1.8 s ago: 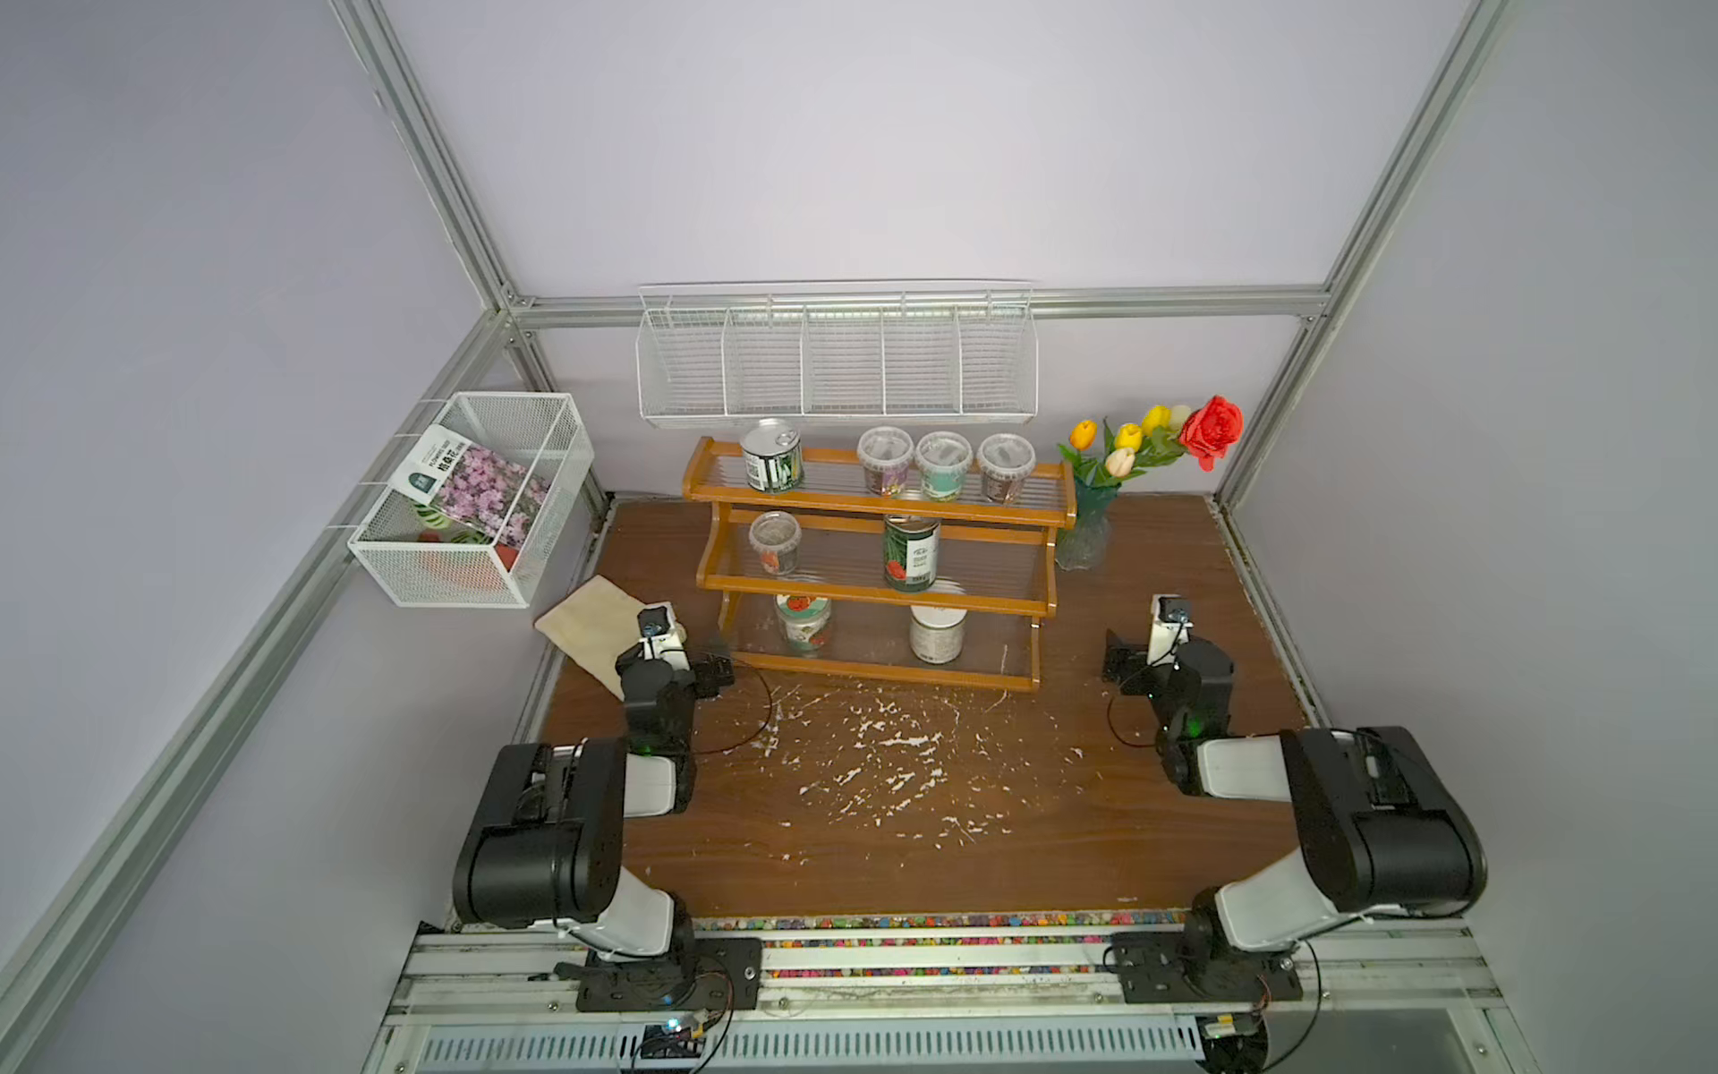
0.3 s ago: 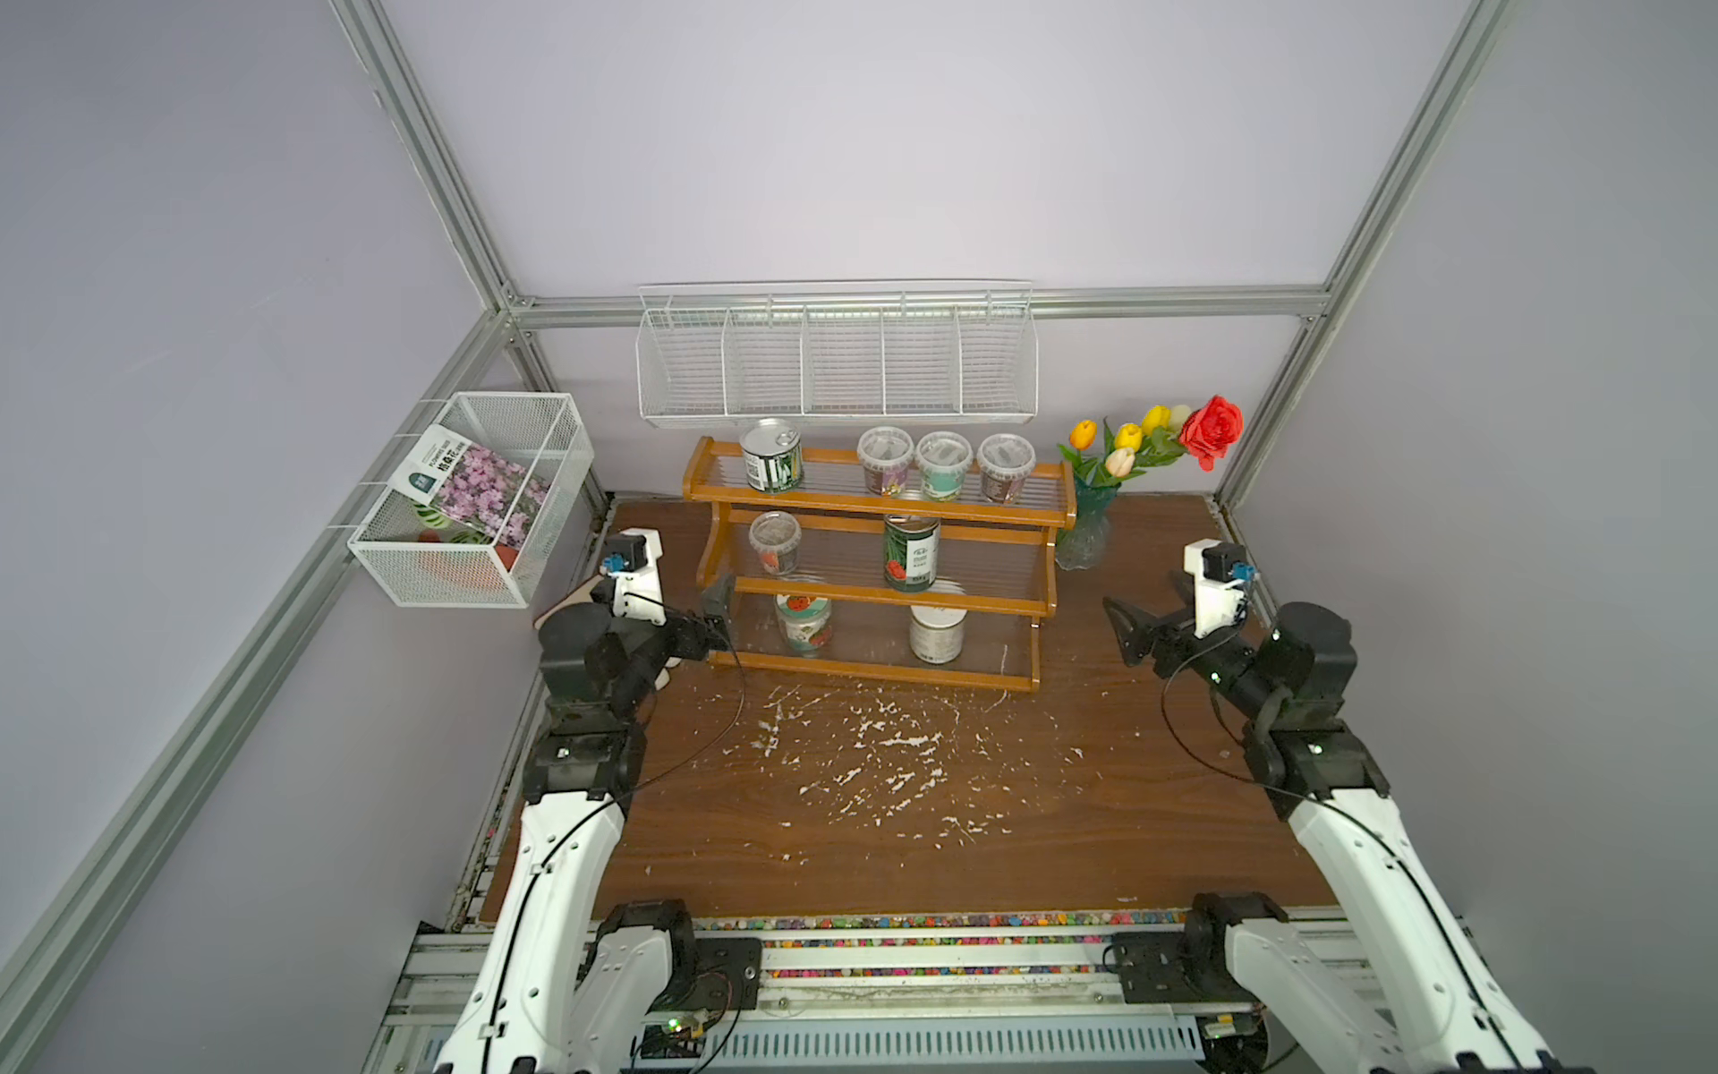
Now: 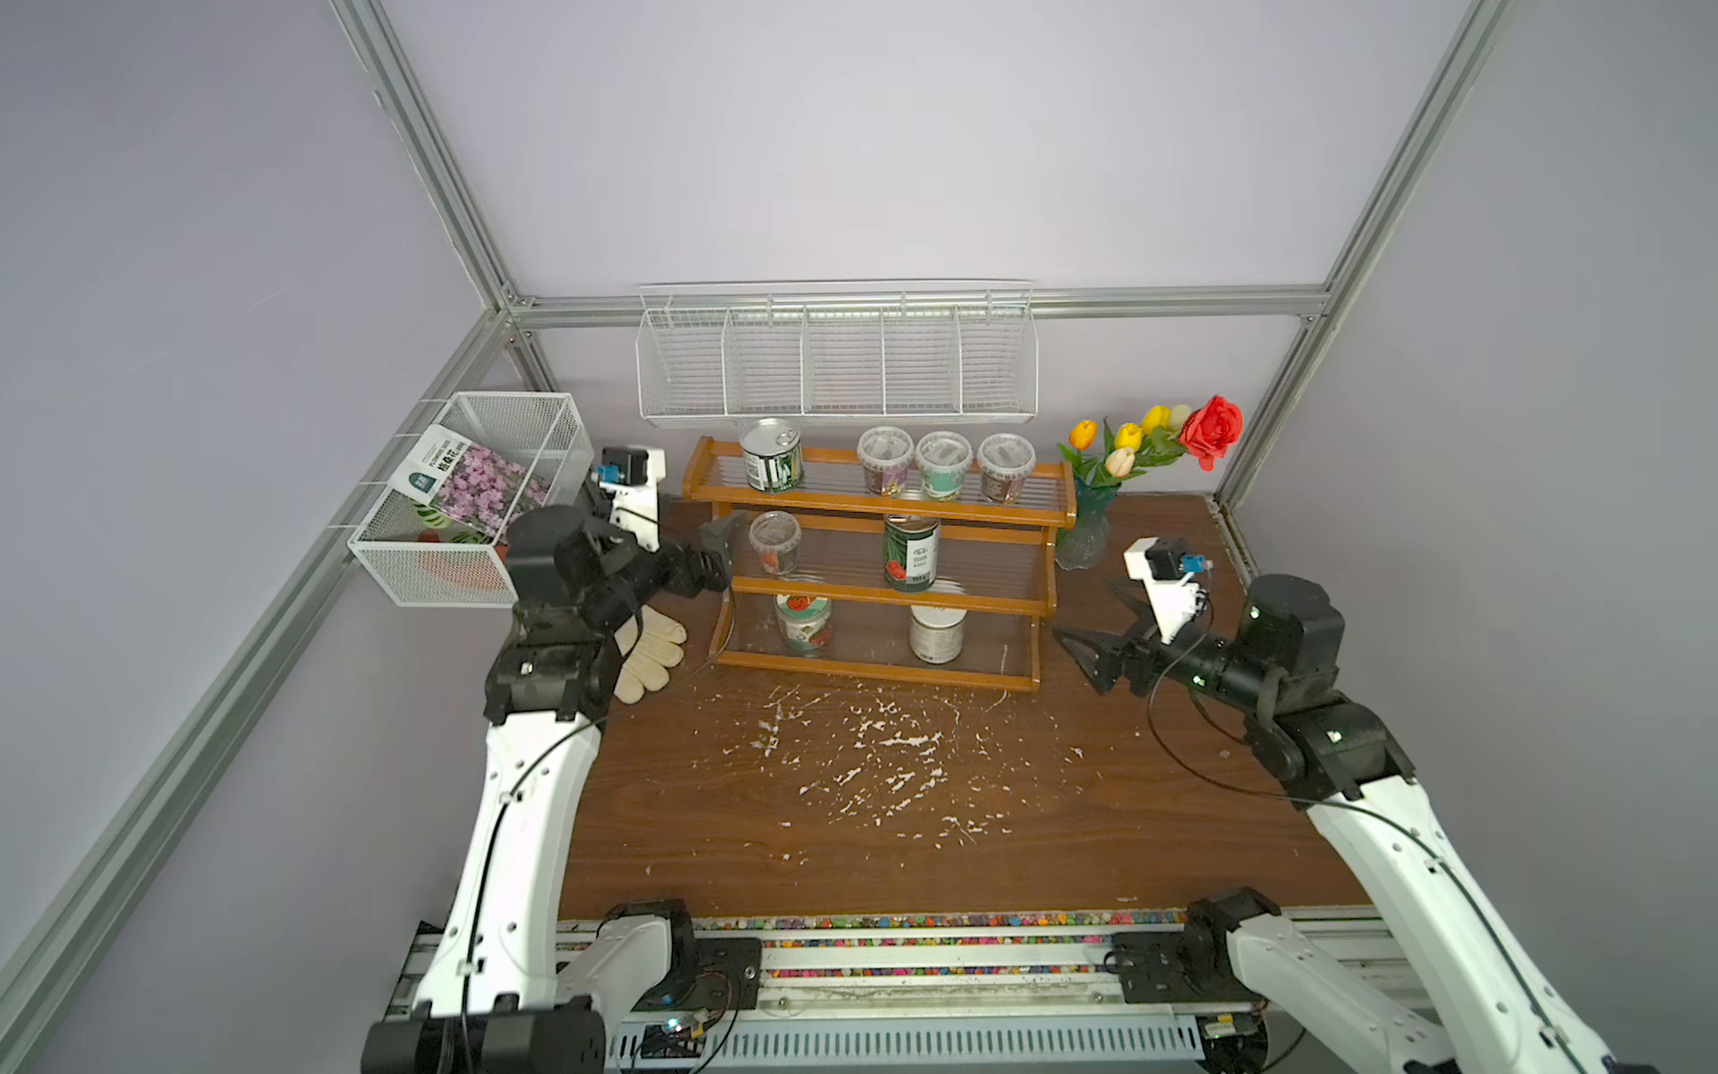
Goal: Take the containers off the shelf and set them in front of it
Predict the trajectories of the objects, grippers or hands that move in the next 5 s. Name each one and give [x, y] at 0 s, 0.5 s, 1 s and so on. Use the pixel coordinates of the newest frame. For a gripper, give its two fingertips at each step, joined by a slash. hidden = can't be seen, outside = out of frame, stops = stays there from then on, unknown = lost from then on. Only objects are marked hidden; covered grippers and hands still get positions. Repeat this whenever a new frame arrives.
short tin can with white and green label: [773, 456] [773, 456] [773, 456] [778, 454] [816, 540] [797, 637] [781, 715] stops
robot's left gripper: [670, 501]/[742, 517] [731, 431]/[791, 450] [748, 431]/[803, 448] [766, 435]/[809, 450] [801, 511]/[850, 539] [787, 697]/[834, 711] [757, 697]/[807, 697] [761, 710]/[810, 704] [744, 724]/[805, 713] [731, 658]/[802, 649] [778, 471]/[845, 499]
robot's right gripper: [1053, 630]/[1099, 585] [985, 602]/[1031, 556] [970, 579]/[1017, 538] [967, 569]/[1013, 529] [973, 593]/[1017, 551] [963, 664]/[1001, 613] [955, 667]/[995, 612] [955, 665]/[995, 609] [960, 661]/[1004, 605] [979, 647]/[1026, 595] [987, 614]/[1035, 564]

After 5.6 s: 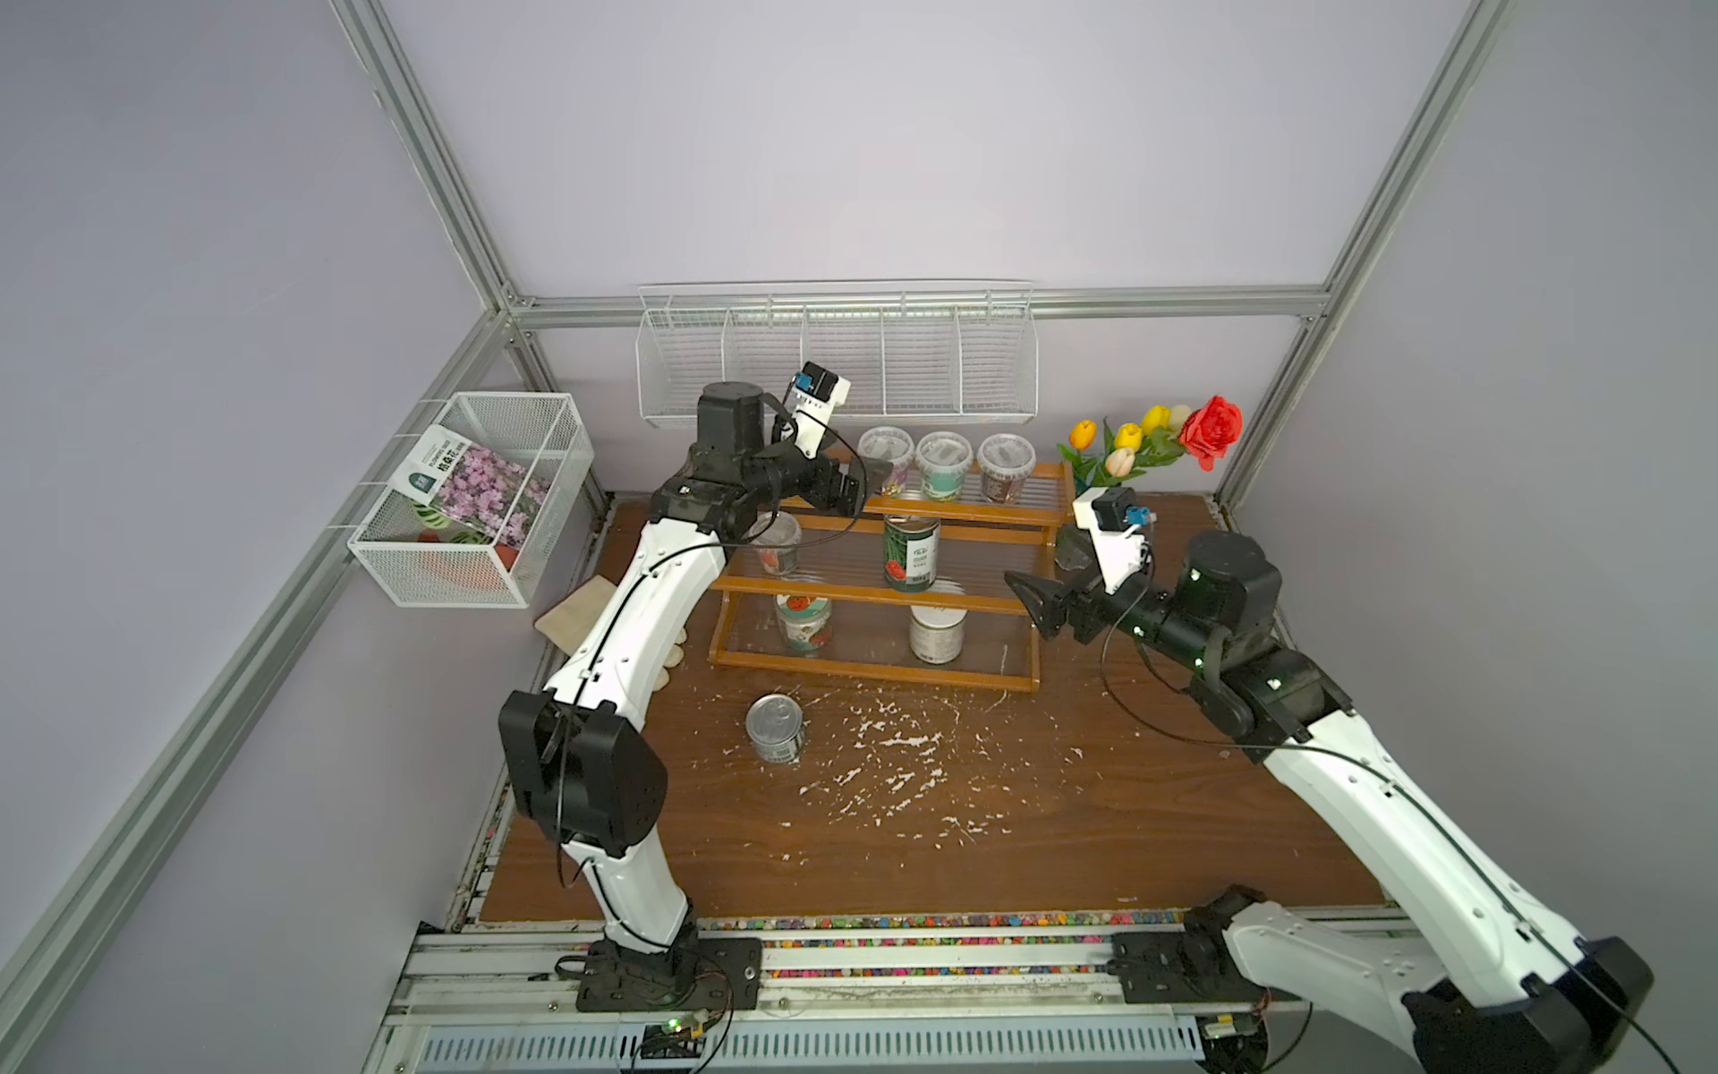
clear plastic jar with reddish contents: [886, 459] [886, 459] [883, 454] [879, 489] [899, 644] [908, 725] stops
robot's left gripper: [840, 436]/[892, 469] [868, 441]/[911, 470] [876, 439]/[909, 463] [853, 453]/[890, 483] [909, 643]/[946, 676] [891, 718]/[927, 743] [886, 711]/[924, 733] [870, 721]/[920, 751] [863, 698]/[921, 732] [858, 561]/[921, 597] [897, 464]/[959, 500]
robot's right gripper: [1007, 572]/[1060, 528] [1011, 570]/[1064, 526] [1011, 570]/[1062, 527] [1009, 573]/[1059, 529] [1020, 609]/[1068, 561] [1017, 645]/[1063, 598] [1020, 644]/[1067, 597] [1019, 645]/[1067, 596] [1020, 639]/[1069, 591] [1040, 618]/[1094, 575] [1051, 591]/[1108, 552]

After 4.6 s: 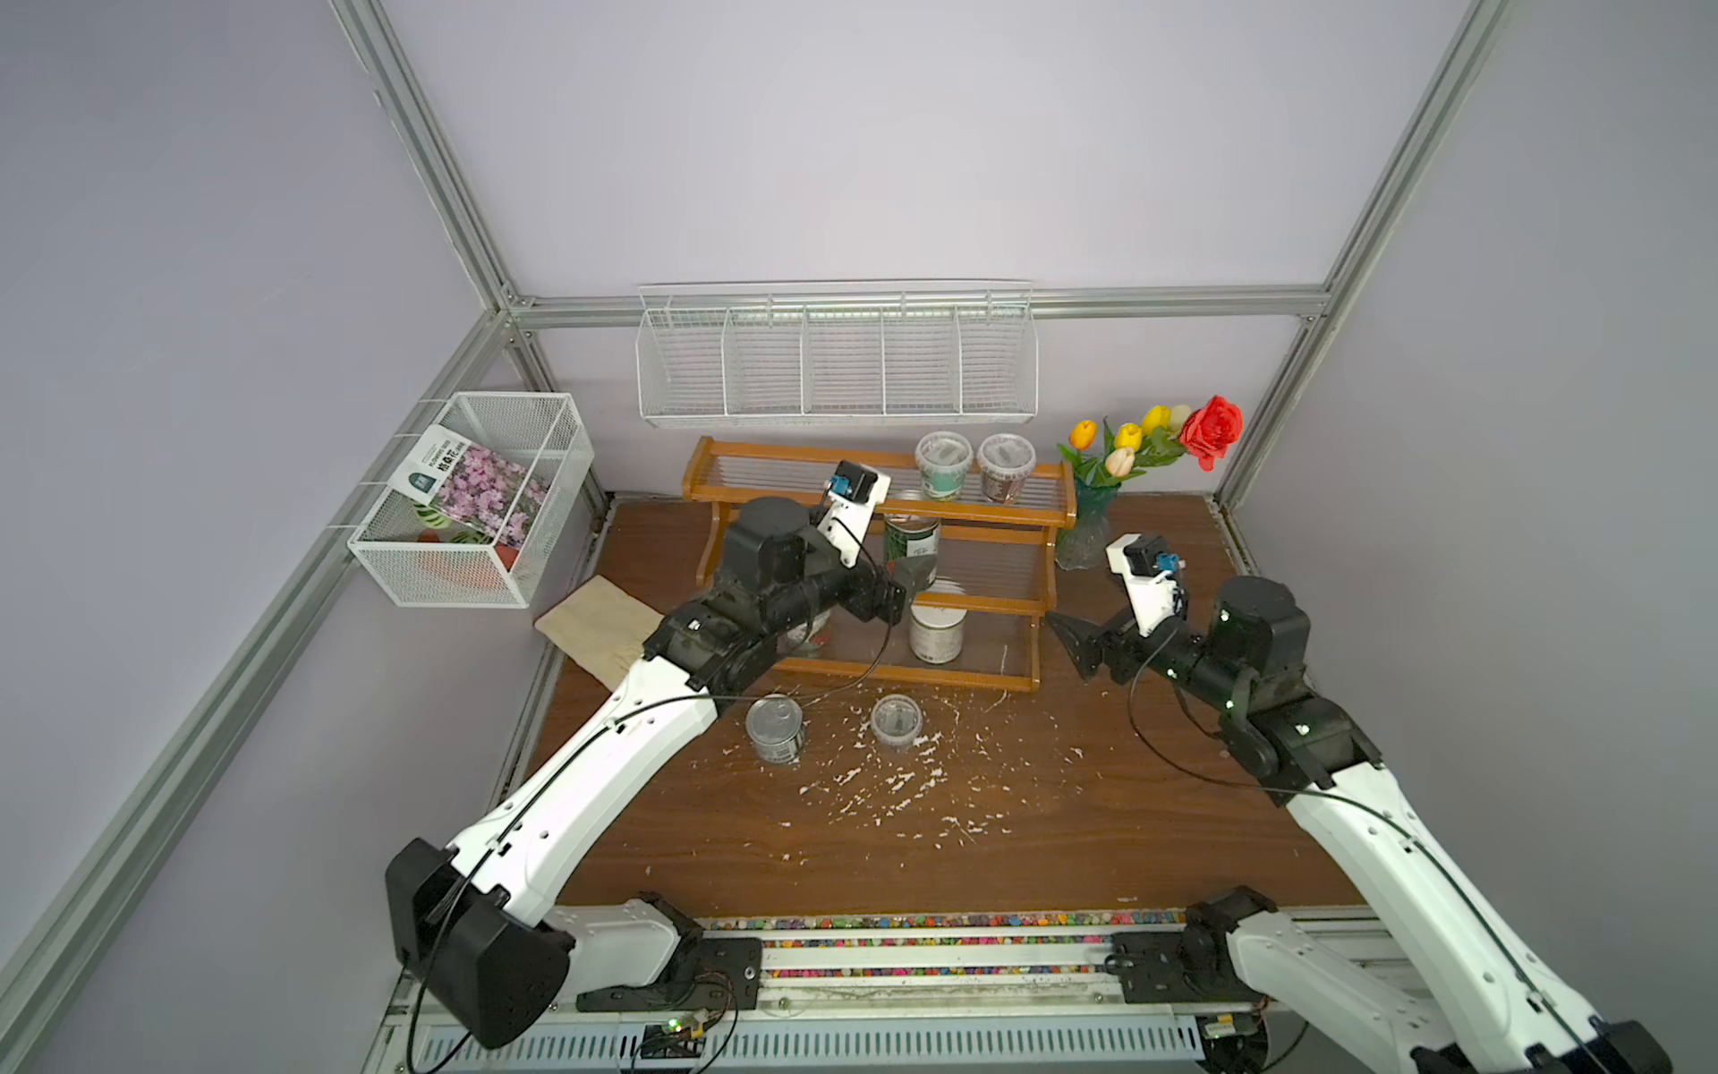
clear plastic jar with teal label: [942, 465] [943, 465] [945, 465] [943, 463] [938, 497] [987, 693] [1009, 727] stops
robot's left gripper: [869, 521]/[932, 560] [899, 458]/[960, 491] [919, 437]/[975, 467] [930, 446]/[971, 470] [924, 465]/[968, 498] [972, 672]/[1010, 712] [993, 709]/[1029, 743] [986, 703]/[1026, 733] [981, 705]/[1028, 739] [984, 702]/[1035, 742] [978, 679]/[1034, 728]
robot's right gripper: [1047, 613]/[1102, 572] [1049, 585]/[1106, 547] [1050, 572]/[1109, 534] [1050, 570]/[1109, 531] [1050, 571]/[1108, 532] [1078, 613]/[1139, 576] [1084, 625]/[1148, 592] [1085, 634]/[1148, 602] [1088, 641]/[1152, 606] [1088, 640]/[1151, 606] [1079, 602]/[1141, 568]

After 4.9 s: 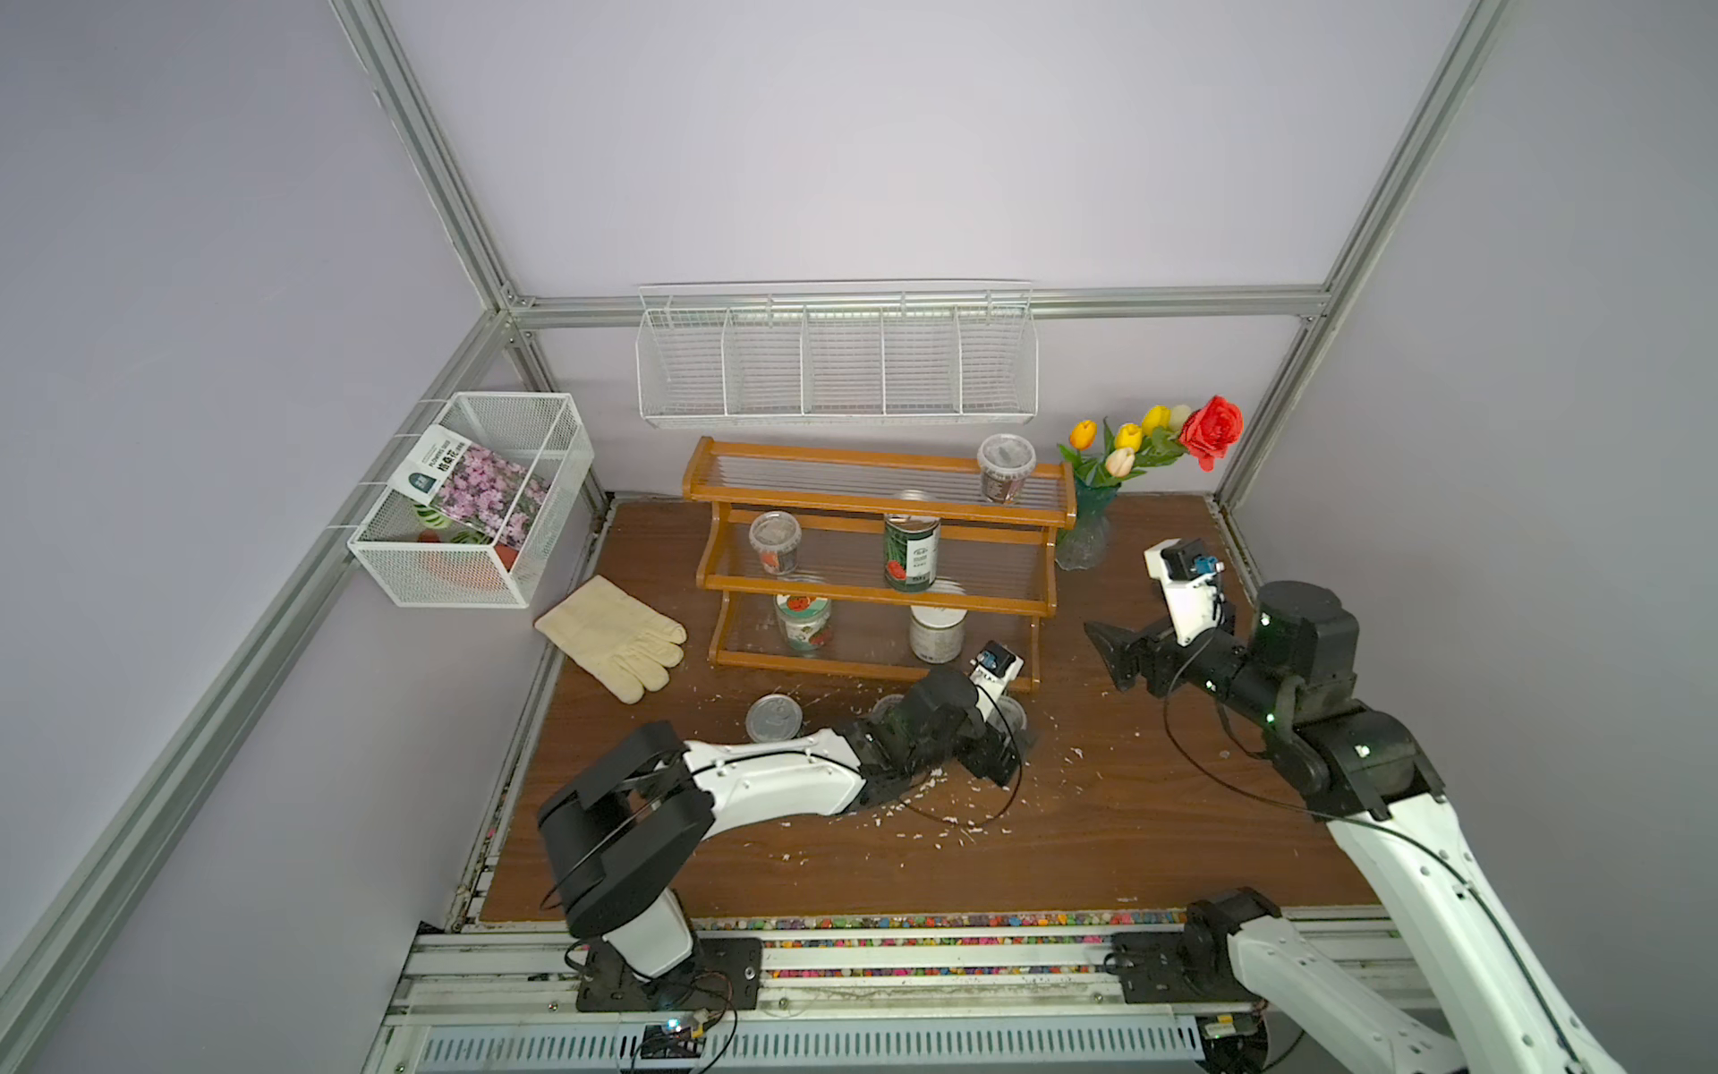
clear plastic jar with dark contents: [1004, 467] [1004, 467] [1004, 467] [1004, 463] [1015, 488] [1057, 620] [1088, 717] stops
robot's left gripper: [981, 691]/[1036, 736] [905, 589]/[959, 629] [850, 526]/[899, 551] [850, 533]/[897, 556] [853, 539]/[899, 562] [888, 557]/[926, 585] [901, 573]/[939, 601] [894, 588]/[934, 613] [882, 595]/[926, 621] [812, 586]/[866, 608] [738, 579]/[800, 587]
robot's right gripper: [1085, 622]/[1148, 588] [1039, 531]/[1097, 498] [999, 473]/[1058, 445] [987, 455]/[1026, 435] [994, 471]/[1033, 448] [1048, 639]/[1089, 609] [1062, 725]/[1105, 717] [1061, 704]/[1104, 704] [1051, 700]/[1108, 701] [1073, 675]/[1137, 677] [1048, 624]/[1115, 606]

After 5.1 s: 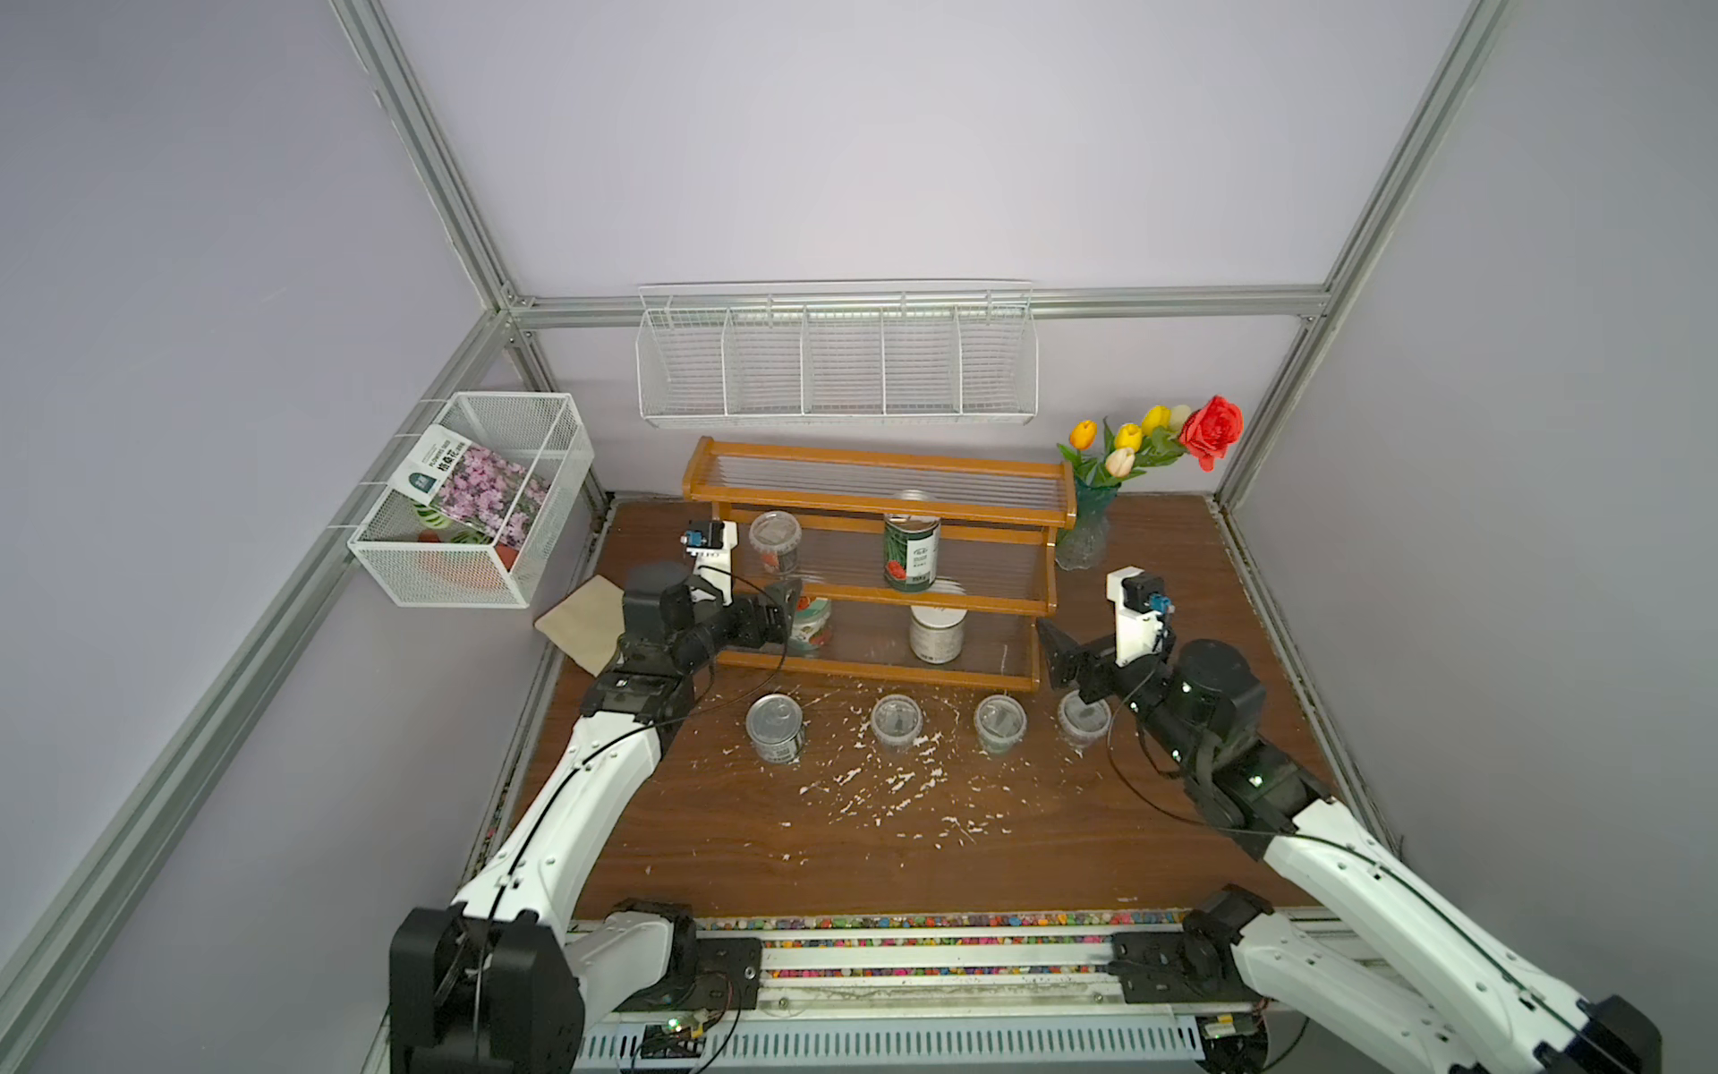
clear plastic jar with red label: [776, 542] [776, 542] [775, 541] [772, 546] [786, 604] [827, 725] hidden hidden hidden [773, 816] [773, 816]
robot's left gripper: [735, 577]/[797, 584] [734, 547]/[797, 553] [745, 523]/[801, 531] [752, 527]/[797, 535] [774, 561]/[820, 576] [826, 714]/[873, 731] [767, 772]/[819, 771] [747, 785]/[798, 779] [742, 790]/[803, 779] [734, 780]/[802, 768] [714, 719]/[782, 706]
robot's right gripper: [1036, 618]/[1102, 595] [1018, 603]/[1081, 570] [1010, 605]/[1072, 572] [1006, 605]/[1067, 570] [989, 614]/[1042, 571] [980, 641]/[1025, 590] [981, 667]/[1024, 612] [980, 675]/[1022, 619] [983, 674]/[1026, 618] [986, 675]/[1030, 618] [953, 628]/[1001, 586]

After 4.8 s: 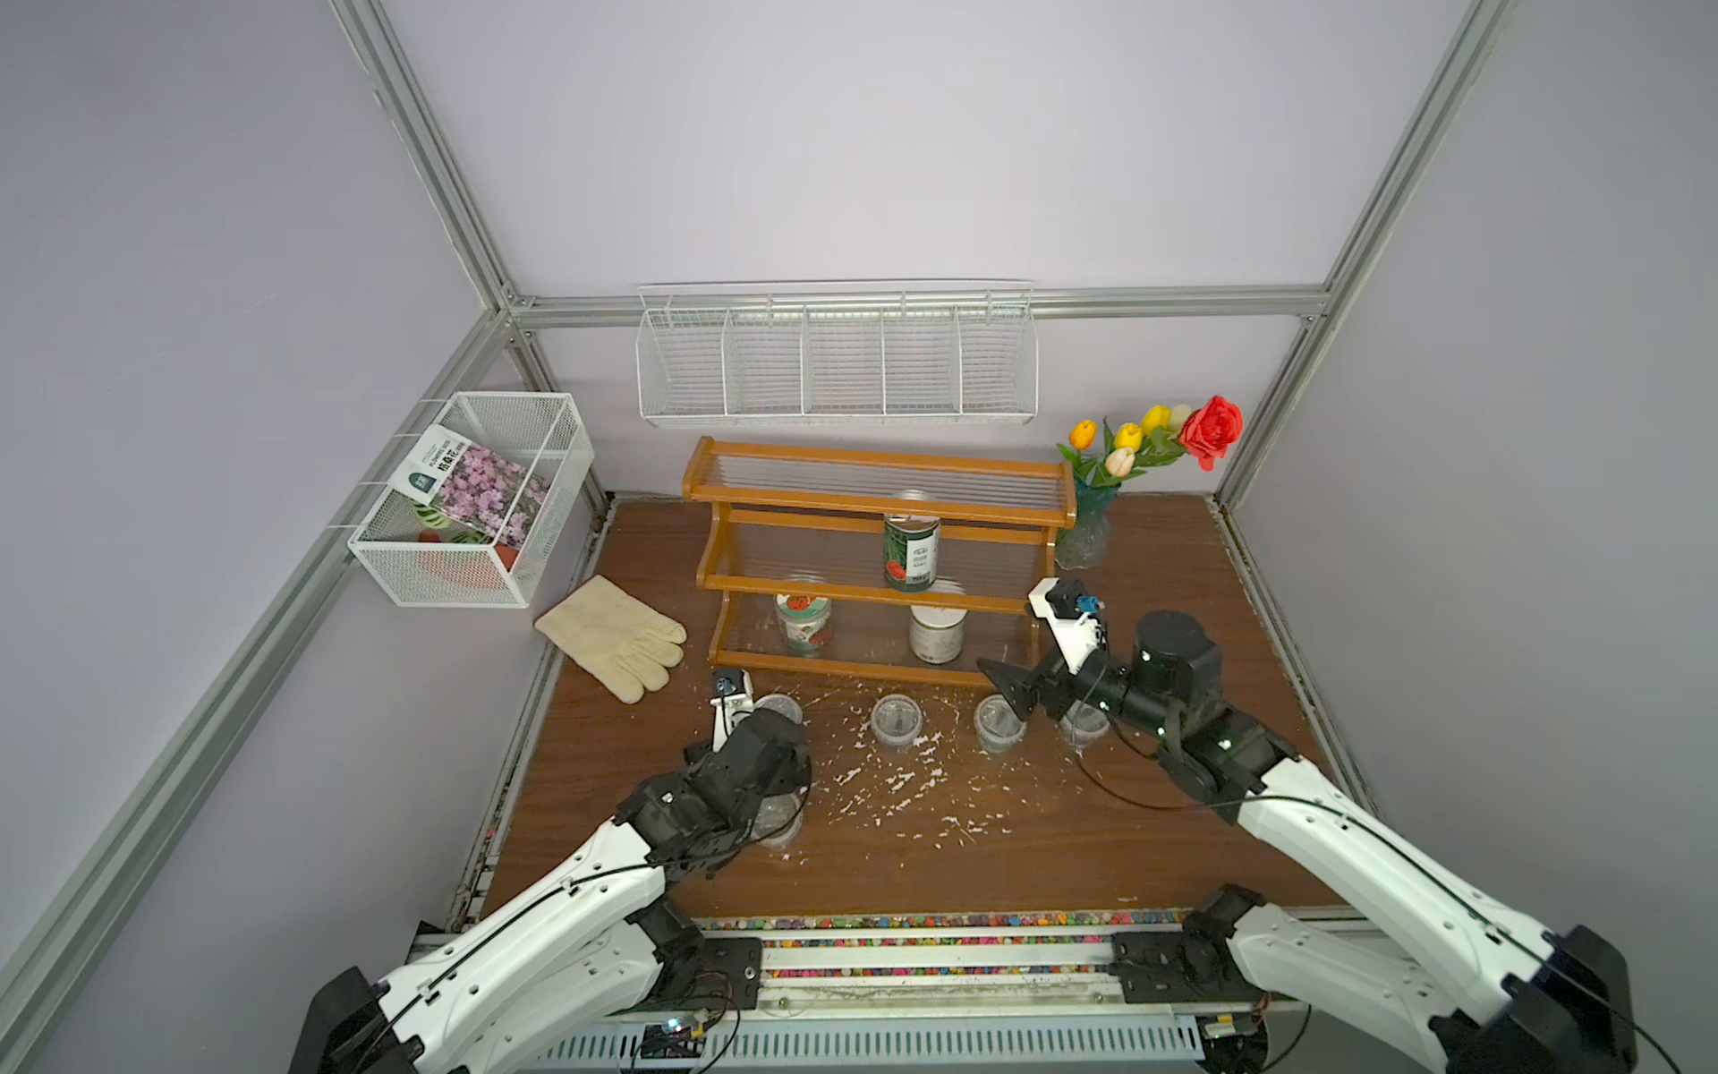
tall green tin can: [910, 545] [910, 545] [910, 545] [913, 542] [889, 567] [905, 658] [895, 725] [886, 792] [891, 795] stops
robot's left gripper: [724, 746]/[794, 733] [708, 674]/[778, 665] [714, 674]/[784, 672] [715, 675]/[785, 674] [716, 676]/[786, 675] [718, 675]/[788, 676] [733, 665]/[800, 669] [733, 664]/[801, 669] [737, 664]/[804, 669] [754, 640]/[818, 644] [768, 621]/[828, 620]
robot's right gripper: [975, 659]/[1021, 608] [900, 584]/[955, 552] [882, 540]/[943, 522] [882, 522]/[930, 509] [856, 560]/[902, 535] [870, 665]/[906, 620] [874, 808]/[893, 754] [858, 810]/[877, 759] [861, 819]/[885, 752] [885, 789]/[912, 717] [938, 711]/[980, 654]

